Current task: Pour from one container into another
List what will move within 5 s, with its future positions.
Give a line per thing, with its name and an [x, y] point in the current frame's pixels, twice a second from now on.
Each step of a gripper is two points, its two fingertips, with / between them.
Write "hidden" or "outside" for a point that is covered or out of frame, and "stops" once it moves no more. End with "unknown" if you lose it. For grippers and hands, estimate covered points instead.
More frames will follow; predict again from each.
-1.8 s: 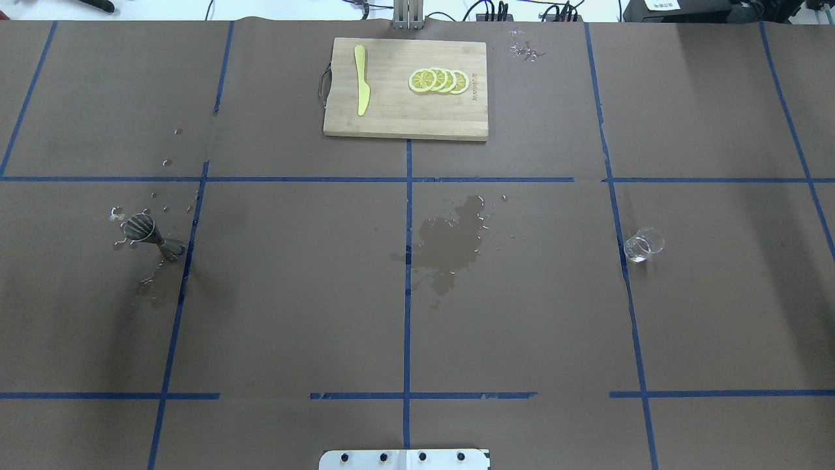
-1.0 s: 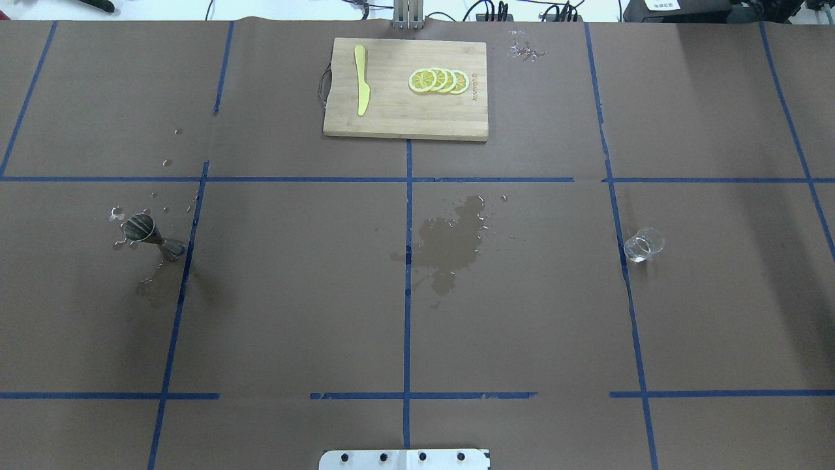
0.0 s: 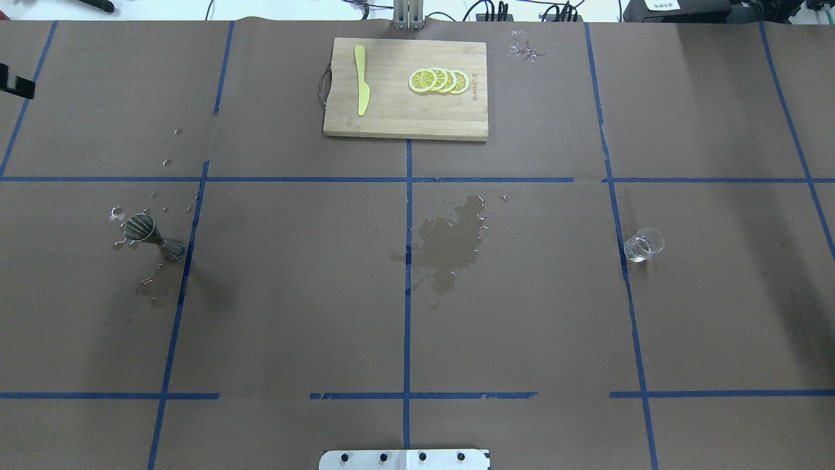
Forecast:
robot's left gripper: [5, 102]/[57, 107] [75, 200]/[140, 199] [110, 291]/[174, 282] [111, 311]/[171, 297] [114, 297]/[170, 284] [132, 290]/[186, 279] [120, 277]/[174, 265] [128, 267]/[180, 254] [126, 250]/[176, 237] [140, 236]/[185, 226] [148, 231]/[189, 223]
robot's right gripper: outside outside outside [831, 172]/outside [788, 203]/outside [757, 220]/[815, 224] [722, 232]/[777, 237] [722, 241]/[777, 245] [726, 247]/[782, 250] stops

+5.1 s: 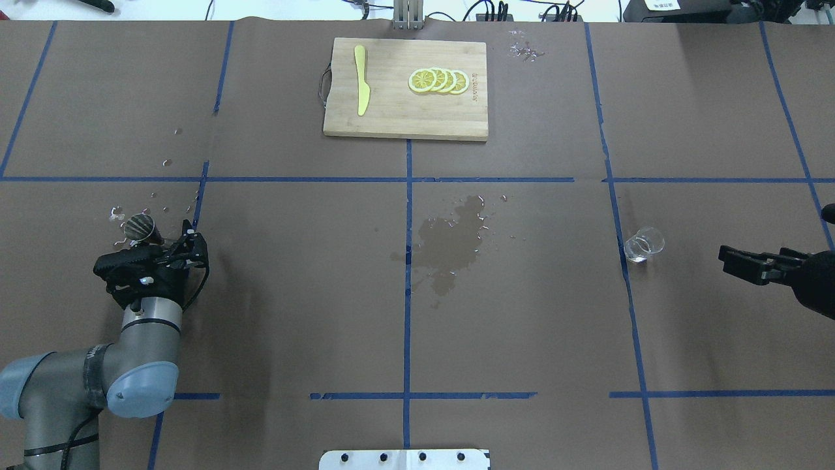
steel jigger: [153, 236] [153, 236] [154, 236] [156, 230] [157, 219] [158, 211] [160, 198] stops
robot's left gripper: [148, 231]/[188, 223] [148, 231]/[183, 224] [151, 230]/[177, 224] [156, 223]/[168, 221] [166, 211]/[177, 209] [171, 195]/[183, 194] [172, 189]/[183, 188] stops
robot's right gripper: [722, 251]/[779, 253] [720, 253]/[777, 254] [719, 254]/[776, 255] [715, 255]/[771, 256] [702, 260]/[759, 259] [671, 249]/[725, 249] [636, 237]/[686, 238] [628, 240]/[677, 240] [619, 241]/[666, 241] [617, 240]/[663, 240] [617, 239]/[658, 239]

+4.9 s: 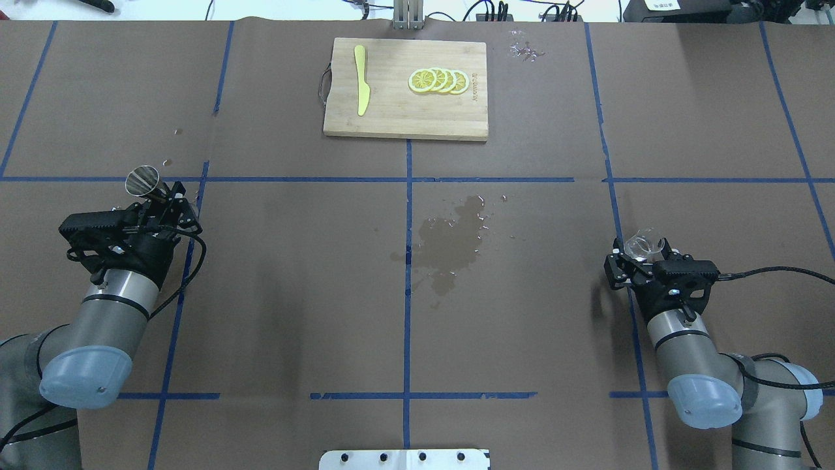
steel jigger: [159, 195] [160, 193] [184, 191] [219, 191] [292, 202] [349, 220] [388, 221] [408, 220] [425, 220] [438, 219] [440, 219]
small clear glass cup: [643, 244] [641, 243] [632, 230] [619, 216] [596, 205] [544, 190] [520, 186] [511, 182] [505, 179] [499, 175] [493, 172]
robot's left gripper: [169, 186]/[181, 185] [169, 185]/[182, 184] [175, 185]/[187, 184] [236, 182]/[248, 182] [318, 202]/[329, 203] [365, 223]/[375, 227] [400, 220]/[408, 228] [426, 219]/[434, 227] [441, 219]/[449, 227] [446, 219]/[454, 227] [450, 222]/[458, 230]
robot's right gripper: [617, 240]/[659, 240] [621, 234]/[649, 234] [612, 222]/[639, 221] [603, 211]/[632, 205] [569, 200]/[597, 188] [525, 192]/[551, 176] [503, 192]/[529, 173] [501, 197]/[525, 174] [484, 190]/[508, 166] [484, 186]/[505, 161] [480, 179]/[500, 153]

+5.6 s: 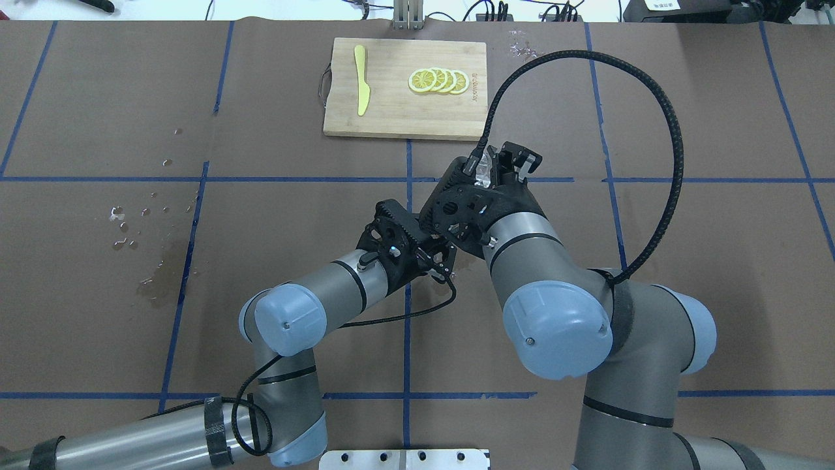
steel jigger: [442, 219] [442, 219] [442, 219] [442, 219] [442, 219] [442, 219] [442, 219] [442, 219] [441, 219] [433, 215] [414, 202]
small clear glass cup: [485, 167] [474, 165] [463, 163] [464, 162] [465, 161] [466, 159] [468, 155] [466, 155] [457, 156] [456, 153] [475, 152]
robot's left gripper: [451, 222]/[459, 230] [451, 222]/[459, 230] [452, 224]/[460, 232] [452, 224]/[460, 232] [452, 223]/[460, 231] [452, 223]/[460, 231] [452, 223]/[460, 231] [452, 223]/[460, 231] [452, 221]/[461, 229] [445, 218]/[454, 226] [435, 210]/[444, 217]
robot's right gripper: [473, 177]/[491, 150] [464, 174]/[480, 146] [462, 170]/[474, 141] [460, 165]/[469, 135] [461, 162]/[466, 133] [462, 165]/[465, 136] [463, 163]/[464, 133] [460, 165]/[461, 136] [456, 161]/[462, 131] [459, 156]/[472, 127] [467, 153]/[490, 128]

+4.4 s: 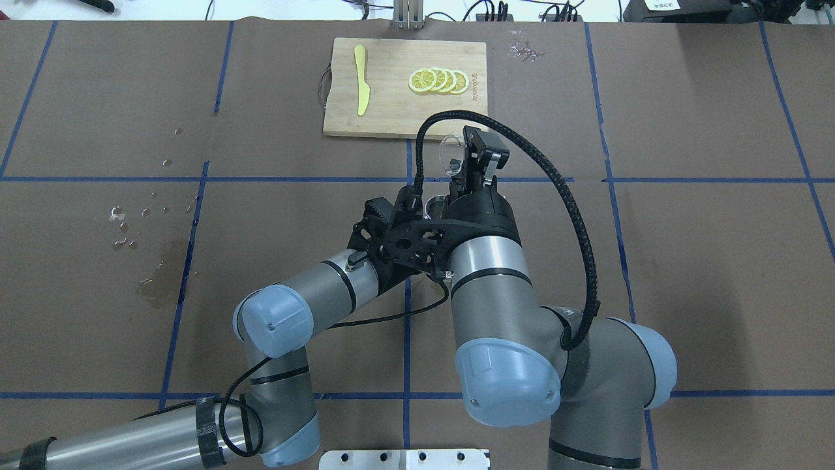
steel jigger: [437, 217] [420, 207] [396, 189] [314, 164] [237, 148] [170, 150] [103, 152] [110, 198] [122, 222] [138, 239] [148, 250]
small clear glass cup: [454, 154] [466, 151] [501, 156] [533, 175] [565, 189] [596, 193] [627, 196] [639, 200] [645, 202] [653, 206] [659, 208]
robot's left gripper: [448, 219]/[457, 227] [439, 215]/[447, 222] [408, 185]/[417, 192] [329, 157]/[338, 164] [236, 135]/[245, 141] [144, 125]/[155, 130] [101, 138]/[113, 140] [123, 189]/[135, 190] [135, 216]/[147, 217] [149, 228]/[160, 229] [157, 236]/[169, 237]
robot's right gripper: [457, 158]/[469, 129] [465, 153]/[485, 126] [490, 161]/[520, 142] [509, 175]/[543, 168] [552, 185]/[583, 188] [592, 182]/[623, 186] [612, 192]/[640, 195] [622, 196]/[649, 199] [627, 201]/[654, 202] [635, 203]/[661, 204] [641, 204]/[668, 205]

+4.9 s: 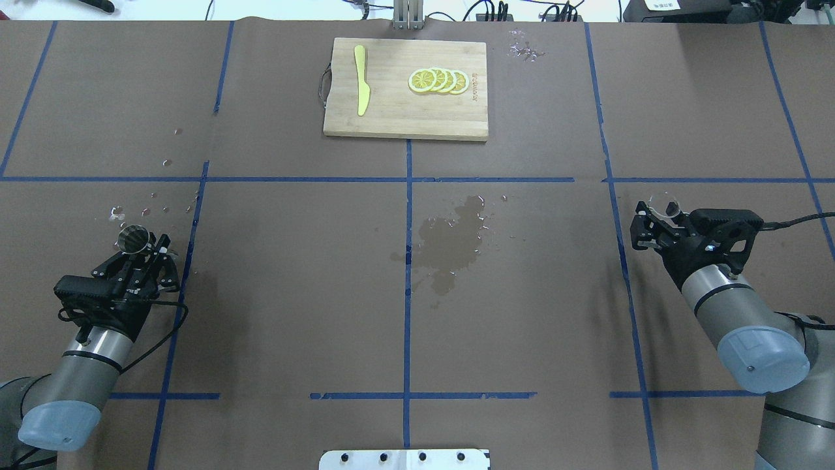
small clear glass cup: [659, 208] [661, 208] [664, 209] [667, 209] [671, 210] [673, 210] [672, 214] [666, 224] [659, 235] [652, 245] [648, 251]
robot's left gripper: [157, 235]/[168, 236] [161, 240]/[174, 242] [158, 242]/[182, 246] [153, 246]/[192, 252] [146, 256]/[193, 267] [132, 268]/[178, 283] [126, 285]/[170, 303] [125, 300]/[167, 320] [120, 308]/[161, 329] [120, 318]/[158, 341] [120, 319]/[158, 342]
robot's right gripper: [640, 204]/[667, 205] [644, 205]/[671, 206] [647, 205]/[674, 206] [649, 205]/[676, 206] [654, 206]/[680, 207] [655, 206]/[682, 208] [654, 212]/[680, 214] [644, 229]/[670, 230] [638, 237]/[664, 238] [627, 239]/[657, 240] [615, 240]/[663, 241]

